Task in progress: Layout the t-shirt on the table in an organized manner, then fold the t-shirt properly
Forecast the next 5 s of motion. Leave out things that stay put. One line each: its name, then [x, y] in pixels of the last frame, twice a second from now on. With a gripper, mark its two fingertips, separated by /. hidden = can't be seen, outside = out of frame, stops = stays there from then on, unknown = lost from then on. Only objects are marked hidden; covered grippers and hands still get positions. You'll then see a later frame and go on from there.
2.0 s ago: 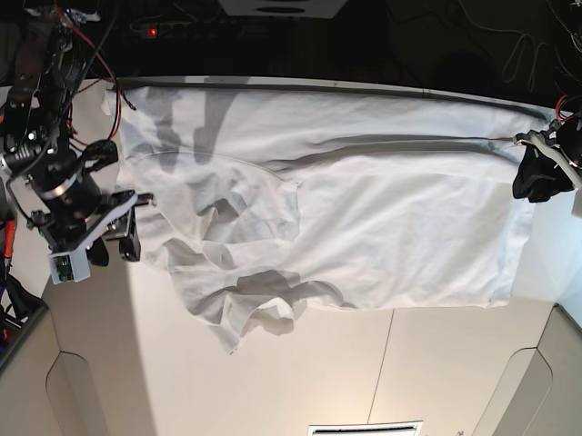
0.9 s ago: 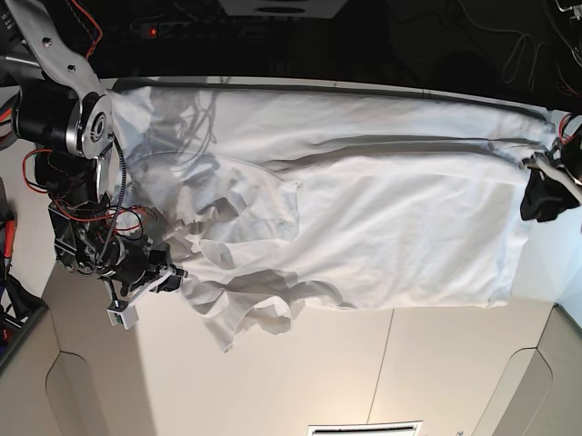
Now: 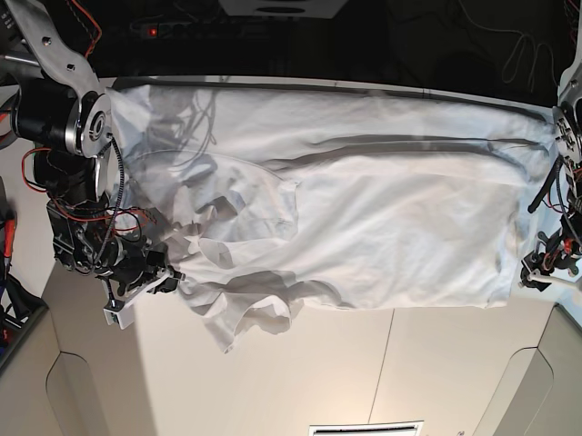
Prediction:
white t-shirt: [322, 200] [322, 200] [322, 200] [324, 190] [327, 181] [329, 172] [322, 157] stops
robot's left gripper: [545, 267]/[529, 279] [512, 256]/[496, 267] [500, 267]/[487, 275] [505, 291]/[504, 292] [540, 263]/[540, 264] [572, 231]/[571, 231] [561, 187]/[560, 188] [564, 179]/[557, 187] [565, 183]/[559, 192] stops
robot's right gripper: [169, 279]/[167, 279] [170, 279]/[168, 279] [169, 279]/[168, 279] [164, 274]/[162, 273] [152, 276]/[150, 276] [148, 224]/[146, 225] [138, 178]/[136, 178] [148, 159]/[125, 165] [155, 235]/[132, 237] [194, 241]/[194, 241] [233, 226]/[233, 226]

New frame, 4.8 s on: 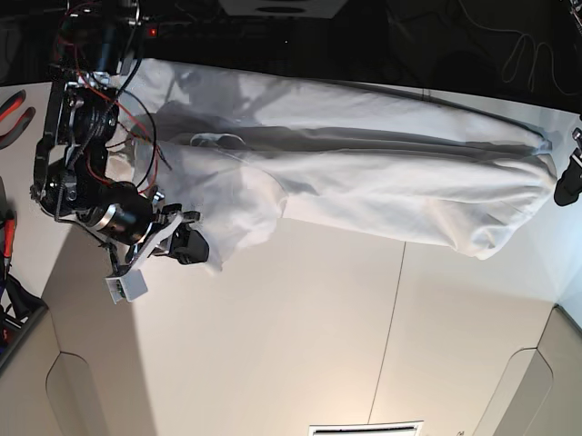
white t-shirt: [318, 154] [324, 154] [327, 154] [327, 154] [327, 154] [327, 154] [331, 156] [335, 159] stops
robot's left gripper: [566, 187]/[560, 195] [566, 187]/[560, 195] [566, 187]/[560, 195] [557, 235]/[554, 237] [365, 204]/[365, 204] [240, 164]/[240, 164] [273, 169]/[272, 168] [291, 182]/[290, 181] [291, 183]/[290, 182] stops
robot's right gripper: [200, 257]/[200, 257] [288, 165]/[287, 166] [297, 120]/[280, 131] [304, 123]/[289, 133] [217, 182]/[217, 182] [175, 160]/[175, 160] [174, 141]/[174, 141] [105, 156]/[105, 156] [152, 223]/[152, 223] [147, 195]/[147, 195] [77, 209]/[77, 209]

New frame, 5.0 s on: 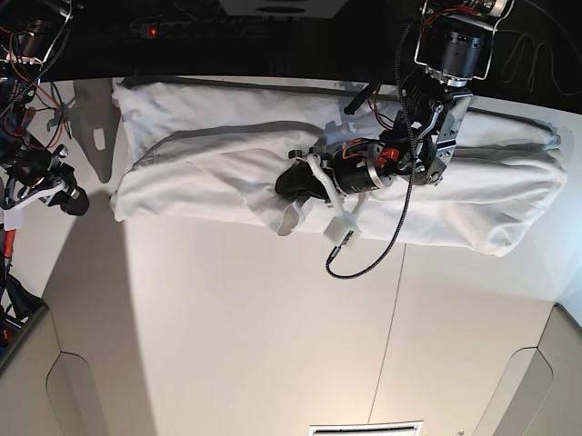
white t-shirt: [338, 161] [338, 161] [333, 162] [306, 171] [282, 179] [282, 179] [282, 179] [282, 179] [282, 179] [285, 177] [317, 183]
robot's left gripper: [288, 187]/[287, 187] [305, 270]/[291, 260] [437, 256]/[436, 256] [480, 245]/[479, 245] [483, 268]/[482, 268] [528, 270]/[507, 272] [528, 218]/[512, 227] [503, 212]/[490, 224] [476, 204]/[462, 214] [482, 213]/[480, 215] [522, 215]/[520, 218]
robot's right gripper: [77, 213]/[77, 213] [108, 270]/[108, 270] [300, 193]/[300, 193] [239, 157]/[239, 157] [211, 164]/[210, 164] [211, 162]/[211, 162] [211, 162]/[211, 162] [212, 161]/[212, 161] [212, 161]/[212, 161] [222, 164]/[222, 164] [297, 195]/[297, 195]

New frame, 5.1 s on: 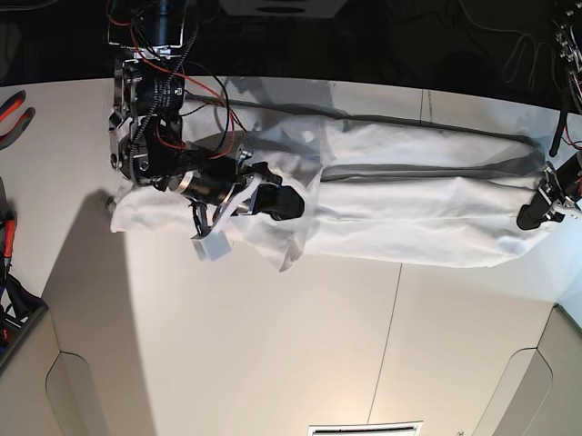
white t-shirt: [325, 184] [329, 189] [295, 186] [259, 183] [246, 185] [240, 184] [238, 183] [238, 181] stops
robot's left gripper: [526, 216]/[524, 218] [529, 239]/[527, 241] [421, 240]/[419, 240] [324, 220]/[322, 220] [324, 234]/[322, 234] [301, 230]/[298, 229] [271, 197]/[262, 190] [272, 206]/[249, 182] [291, 221]/[290, 220] [298, 175]/[297, 174] [249, 171]/[248, 170]
robot's right gripper: [298, 212]/[298, 212] [273, 255]/[273, 255] [135, 255]/[135, 255] [78, 246]/[78, 246] [133, 211]/[133, 211] [157, 179]/[157, 179] stops

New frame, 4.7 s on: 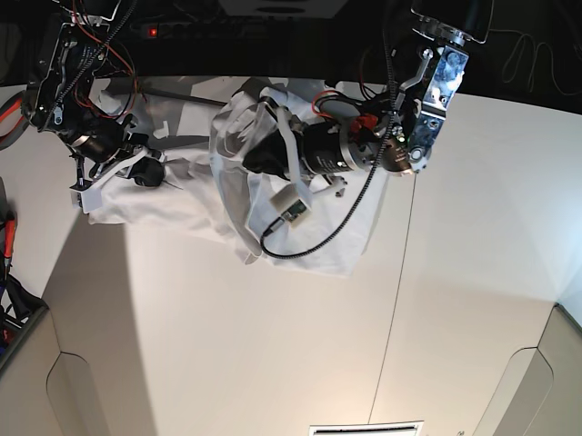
white t-shirt: [241, 178] [240, 177] [231, 182] [211, 194] [220, 194] [227, 194] [227, 195] [222, 199] [218, 203] [235, 179] [260, 181]
robot's left gripper: [253, 160]/[252, 160] [279, 224]/[279, 223] [252, 217]/[251, 217] [218, 267]/[217, 266] [298, 277]/[278, 261] [338, 247]/[318, 234] [338, 247]/[318, 234] [338, 245]/[318, 232] [329, 214]/[326, 213] [298, 176]/[295, 174] [300, 187]/[297, 186]
robot's right gripper: [156, 183]/[156, 183] [155, 182]/[155, 182] [155, 183]/[155, 183] [155, 183]/[155, 183] [161, 190]/[161, 190] [80, 208]/[61, 200] [102, 164]/[93, 149] [135, 179]/[130, 173] [108, 205]/[105, 203] [220, 222]/[216, 222] [272, 207]/[267, 208]

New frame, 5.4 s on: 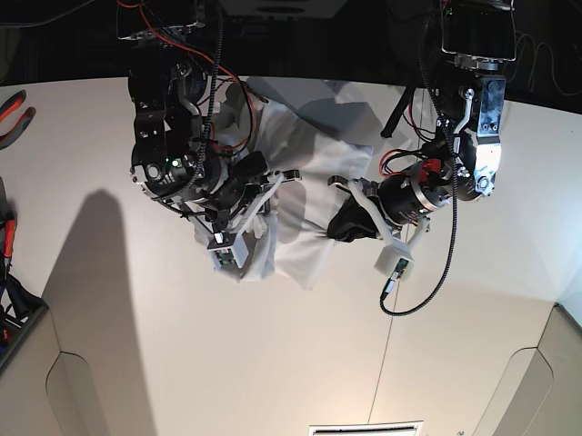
white t-shirt: [280, 193] [280, 203] [283, 203] [286, 205] [286, 206] [289, 208] [291, 210] [292, 209] [292, 209] stops
robot's left gripper: [342, 232]/[339, 230] [345, 231]/[323, 222] [396, 261]/[373, 255] [423, 267]/[401, 263] [423, 268]/[401, 264] [423, 268]/[401, 264] [424, 271]/[402, 266] [337, 272]/[336, 272] [253, 215]/[252, 214] [341, 181]/[341, 180] [345, 182]/[344, 181]
robot's right gripper: [258, 211]/[252, 211] [268, 247]/[262, 248] [271, 248]/[265, 249] [287, 239]/[282, 241] [304, 251]/[284, 259] [336, 249]/[315, 258] [383, 241]/[372, 248] [224, 285]/[224, 285] [229, 199]/[229, 199] [233, 215]/[233, 215] [272, 264]/[272, 264]

